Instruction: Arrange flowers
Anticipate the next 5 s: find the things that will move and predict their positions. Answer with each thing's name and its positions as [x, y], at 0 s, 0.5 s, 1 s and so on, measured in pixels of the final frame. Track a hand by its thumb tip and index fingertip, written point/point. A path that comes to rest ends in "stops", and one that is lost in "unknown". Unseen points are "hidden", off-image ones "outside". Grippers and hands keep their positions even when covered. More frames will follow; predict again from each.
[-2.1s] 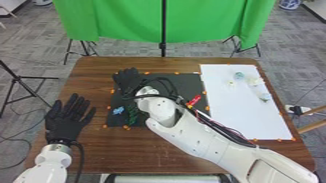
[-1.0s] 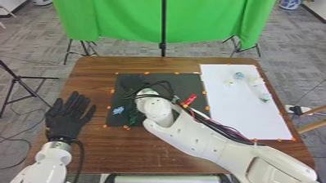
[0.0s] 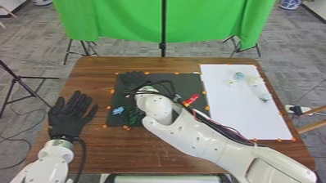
left hand: [97, 105]/[91, 98] [95, 108]/[88, 101] [96, 108]/[90, 101] [97, 108]/[91, 101] [93, 108]/[87, 101] [89, 111]/[82, 103] [86, 110]/[79, 103] [84, 111]/[77, 104] [83, 113]/[76, 106] stops
right hand: [126, 94]/[121, 80] [131, 94]/[129, 83] [132, 94]/[131, 84] [130, 95]/[128, 85] [129, 94]/[127, 82] [146, 81]/[155, 63] [222, 81]/[234, 64] [263, 90]/[273, 77] [261, 97]/[269, 85] [261, 102]/[265, 93] [259, 101]/[256, 96]

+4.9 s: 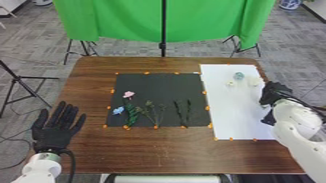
pale blue rose: [265, 102] [242, 82] [166, 84] hidden hidden hidden hidden [142, 105] stops
left hand: [84, 114]/[77, 107] [84, 115]/[76, 108] [89, 114]/[81, 106] [91, 112]/[84, 105] [93, 111]/[86, 104] [94, 110]/[87, 103] [95, 110]/[87, 103] [96, 111]/[89, 104] [92, 113]/[85, 106] [90, 116]/[82, 109] [90, 117]/[83, 110]
right hand: [262, 105]/[260, 100] [243, 87]/[239, 80] [169, 89]/[162, 82] [150, 96]/[143, 87] [135, 102]/[129, 92] [137, 103]/[132, 95] [138, 104]/[132, 91] [139, 100]/[135, 83] [169, 79]/[170, 68] [212, 77]/[209, 72] [222, 86]/[221, 81]

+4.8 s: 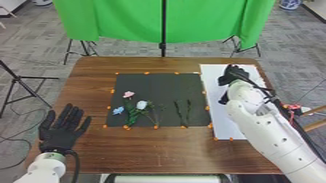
small white flower: hidden hidden hidden [187, 82] [163, 91] [151, 101] [156, 101] [159, 102] [157, 105] [158, 107] [159, 108]
right hand: [222, 84]/[220, 80] [222, 88]/[223, 83] [219, 91]/[220, 84] [191, 87]/[189, 80] [166, 96]/[164, 87] [154, 104]/[151, 96] [158, 105]/[157, 96] [160, 106]/[160, 97] [156, 109]/[157, 99] [154, 108]/[157, 97] [157, 102]/[162, 87]

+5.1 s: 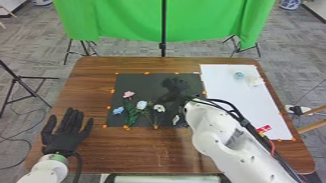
large cream flower: [255, 81] hidden [255, 81] [253, 81] [240, 77] [203, 89] [183, 91] [180, 96] [179, 102] stops
left hand: [92, 119]/[82, 112] [92, 116]/[83, 110] [93, 116]/[84, 110] [96, 117]/[87, 110] [97, 116]/[88, 109] [97, 115]/[89, 109] [94, 116]/[86, 109] stops
right hand: [157, 100]/[164, 84] [236, 85]/[241, 70] [256, 87]/[260, 74] [249, 92]/[251, 81] [238, 92]/[241, 80] [207, 95]/[204, 85] [190, 95]/[184, 85] [186, 98]/[180, 87] [185, 102]/[178, 90] [190, 101]/[182, 87] [221, 86]/[215, 76]

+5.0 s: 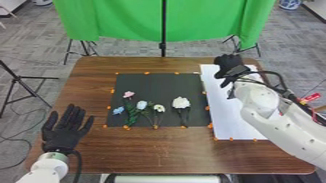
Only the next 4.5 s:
round teal flower: hidden hidden hidden [229, 84] [213, 96] [197, 107] [197, 109] stops
left hand: [92, 116]/[84, 110] [97, 113]/[89, 107] [102, 110]/[94, 104] [104, 108]/[96, 101] [102, 106]/[95, 100] [100, 105]/[94, 99] [100, 106]/[93, 99] [99, 106]/[92, 99] [89, 100]/[82, 93] [75, 90]/[67, 82]
right hand: [221, 86]/[215, 76] [226, 87]/[222, 76] [232, 88]/[228, 77] [229, 92]/[226, 81] [215, 101]/[210, 91] [201, 109]/[195, 100] [203, 112]/[194, 100] [201, 108]/[197, 93] [212, 91]/[215, 73] [231, 67]/[240, 46]

